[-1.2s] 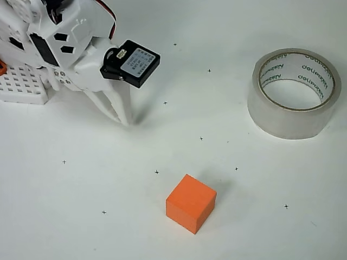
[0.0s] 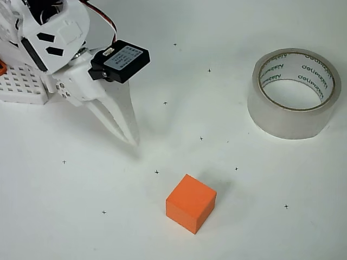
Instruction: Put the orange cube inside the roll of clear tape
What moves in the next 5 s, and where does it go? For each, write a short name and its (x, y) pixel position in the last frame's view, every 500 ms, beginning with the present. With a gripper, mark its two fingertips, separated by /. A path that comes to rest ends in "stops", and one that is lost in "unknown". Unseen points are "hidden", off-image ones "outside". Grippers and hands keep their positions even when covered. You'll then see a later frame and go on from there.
orange cube: (191, 204) (191, 204) (191, 204) (191, 204) (191, 204) (191, 204) (191, 204) (194, 206) (195, 196) (202, 170) (240, 118)
white robot gripper: (133, 144)/(137, 145) (134, 151)/(139, 153) (136, 159)/(147, 162) (142, 167)/(176, 175) (150, 178)/(196, 189) (159, 189)/(209, 203) (164, 195)/(216, 210) (173, 199)/(218, 212) (175, 189)/(217, 201) (181, 164)/(224, 173) (217, 116)/(263, 117)

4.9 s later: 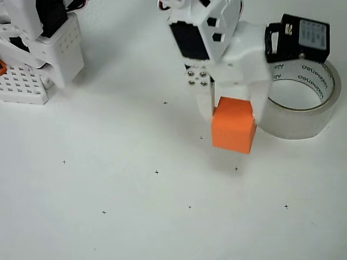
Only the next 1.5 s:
orange cube: (234, 125) (265, 91) (292, 65) (299, 69)
white robot gripper: (211, 121)/(257, 125) (243, 94)/(288, 87) (271, 70)/(315, 56) (277, 65)/(326, 47)

